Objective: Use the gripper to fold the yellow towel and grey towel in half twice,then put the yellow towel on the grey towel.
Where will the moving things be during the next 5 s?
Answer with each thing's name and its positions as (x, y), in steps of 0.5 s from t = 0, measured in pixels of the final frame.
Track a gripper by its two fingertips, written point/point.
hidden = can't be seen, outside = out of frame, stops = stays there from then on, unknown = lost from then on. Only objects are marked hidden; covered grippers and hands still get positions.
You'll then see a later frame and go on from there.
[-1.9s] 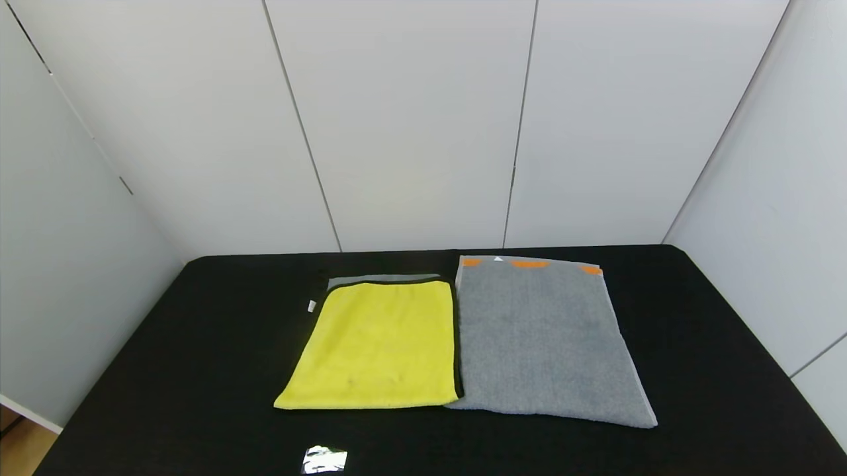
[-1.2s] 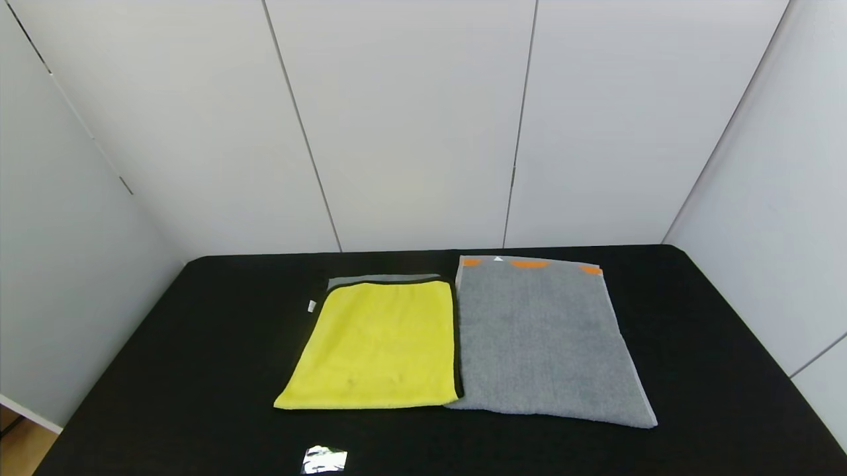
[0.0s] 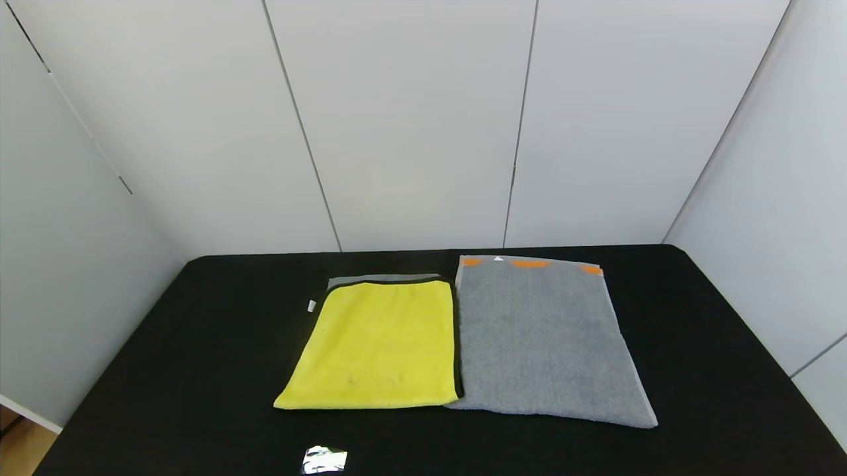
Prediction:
robot's left gripper: outside (81, 376)/(159, 422) (165, 348)/(229, 398) (209, 324)/(270, 362) (220, 335)/(279, 370) (217, 352)/(276, 385) (224, 367)/(276, 402) (236, 376)/(282, 412) (255, 381)/(297, 415) (267, 382)/(308, 413) (264, 385)/(303, 417)
robot's right gripper: outside (780, 378)/(841, 338) (657, 346)/(713, 309) (570, 337)/(622, 302) (520, 337)/(570, 302) (476, 344)/(526, 308) (451, 364)/(499, 326) (436, 384)/(483, 342) (434, 396)/(481, 354) stops

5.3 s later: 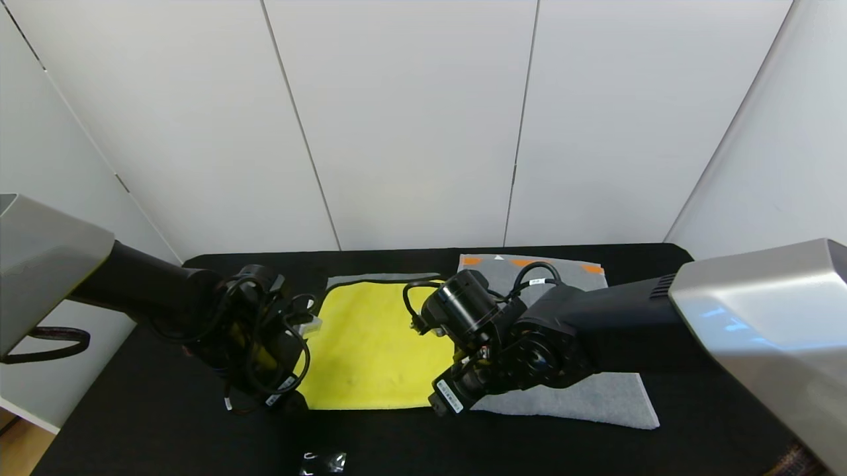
yellow towel: (379, 345) (379, 345) (379, 344) (379, 344) (379, 343) (379, 342) (379, 342) (379, 341) (378, 346) (375, 362) (371, 375)
robot's left gripper: (264, 383)/(303, 415) (275, 389)/(295, 406) (284, 396)/(286, 398) (284, 396)/(286, 397) (283, 394)/(285, 395) (282, 392)/(285, 394) (282, 393)/(284, 394) (282, 391)/(284, 392) (282, 394)/(284, 396) (266, 407)/(268, 409) (244, 423)/(246, 425)
robot's right gripper: (437, 399)/(484, 359) (437, 399)/(484, 359) (436, 400)/(482, 360) (437, 416)/(482, 372) (430, 418)/(474, 373) (431, 412)/(469, 374) (447, 394)/(451, 390) (447, 390)/(450, 388) (452, 400)/(455, 397) (457, 419)/(461, 416) (460, 439)/(464, 435)

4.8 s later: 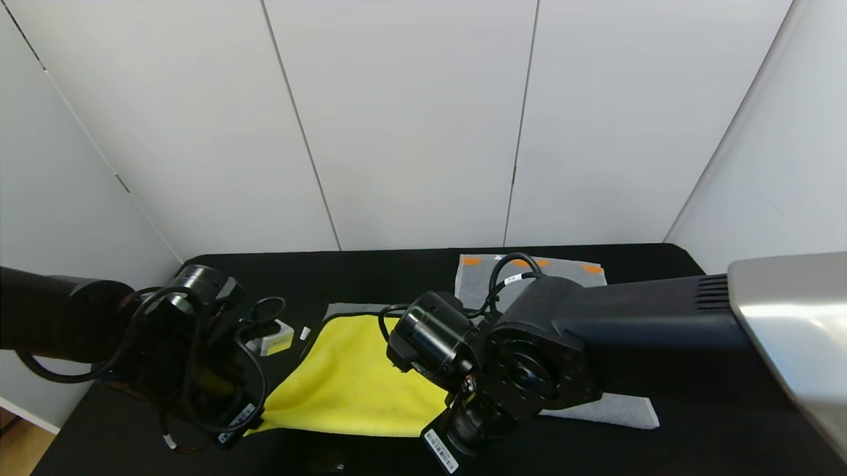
yellow towel: (372, 376) (369, 373) (371, 358) (377, 350) (382, 342) (385, 336) stops
robot's left gripper: (251, 419)/(254, 421) (244, 408)/(247, 410) (257, 367)/(260, 369) (283, 326)/(286, 327) (303, 310)/(306, 311) (313, 305)/(316, 305) (310, 307)/(312, 307) (302, 306)/(324, 310) (295, 302)/(332, 308) (287, 297)/(331, 305) (276, 306)/(323, 314)
robot's right gripper: (460, 436)/(464, 432) (462, 425)/(466, 421) (459, 372)/(462, 370) (458, 338)/(461, 336) (455, 319)/(459, 318) (457, 317)/(460, 316) (453, 315)/(456, 314) (438, 319)/(468, 311) (433, 314)/(475, 303) (431, 309)/(478, 298) (435, 317)/(485, 306)

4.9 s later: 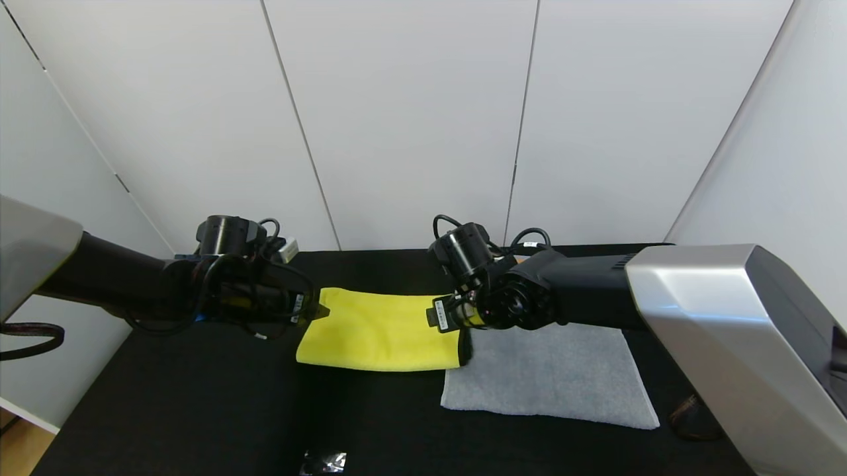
yellow towel: (385, 331) (385, 331) (385, 331) (385, 331) (385, 331) (385, 331) (385, 331) (385, 331) (379, 331) (367, 331) (355, 331)
robot's left gripper: (277, 303)/(324, 311) (266, 313)/(316, 322) (262, 328)/(312, 337) (275, 339)/(320, 341) (281, 347)/(326, 341) (289, 349)/(332, 342) (295, 348)/(338, 341) (303, 346)/(340, 339) (319, 343)/(324, 342) (319, 341)/(321, 341) (295, 332)/(298, 332)
robot's right gripper: (434, 315)/(484, 304) (441, 330)/(495, 321) (440, 340)/(497, 334) (438, 330)/(496, 326) (429, 327)/(488, 323) stops

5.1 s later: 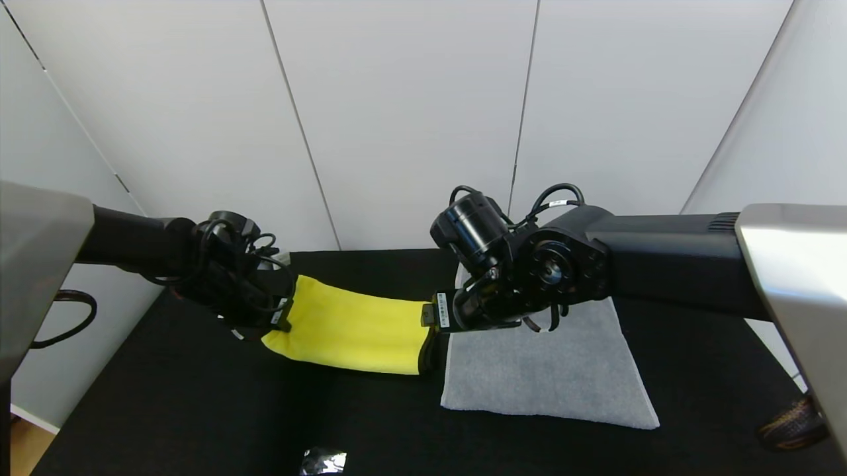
yellow towel: (352, 331) (327, 329) (335, 328) (349, 328) (360, 331) (363, 337) stops
robot's left gripper: (284, 330)/(287, 330) (256, 323)/(259, 323) (278, 310)/(281, 311) (311, 314)/(314, 315) (344, 325)/(347, 326) (365, 340)/(368, 341) (369, 345)/(378, 348) (358, 337)/(392, 347) (356, 320)/(401, 330) (341, 321)/(391, 335) (352, 338)/(402, 354)
robot's right gripper: (428, 324)/(488, 320) (434, 324)/(494, 320) (439, 322)/(499, 319) (454, 315)/(514, 314) (463, 309)/(522, 310) (467, 309)/(526, 310) (469, 308)/(528, 309) (468, 309)/(527, 310) (467, 311)/(527, 311) (474, 307)/(533, 307) (486, 304)/(546, 305)

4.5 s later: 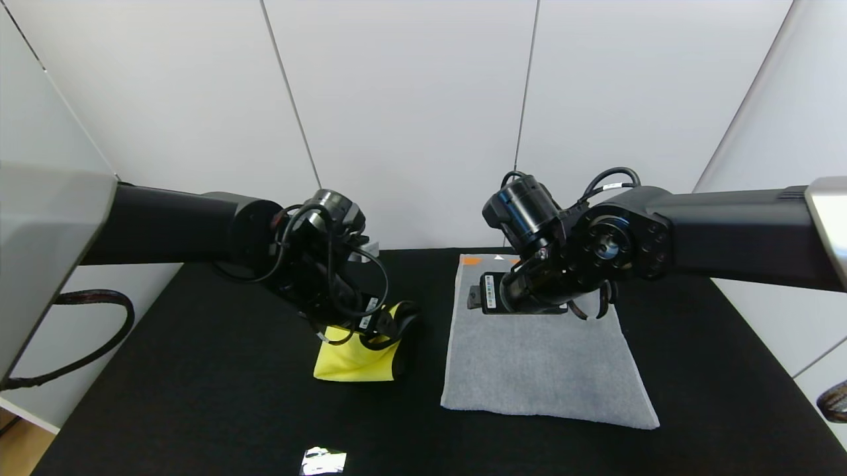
robot's left gripper: (341, 320)/(391, 334) (351, 336)/(401, 352) (369, 351)/(420, 371) (376, 351)/(428, 375) (396, 352)/(449, 383) (413, 363)/(460, 409) (423, 376)/(467, 425) (432, 376)/(474, 424) (435, 374)/(477, 419) stops
robot's right gripper: (472, 308)/(532, 308) (485, 304)/(545, 305) (500, 305)/(559, 308) (526, 302)/(585, 305) (559, 313)/(617, 309) (601, 344)/(652, 328) (624, 380)/(673, 360) (623, 406)/(671, 384) (620, 410)/(667, 388) (619, 417)/(666, 395) (621, 426)/(668, 404)

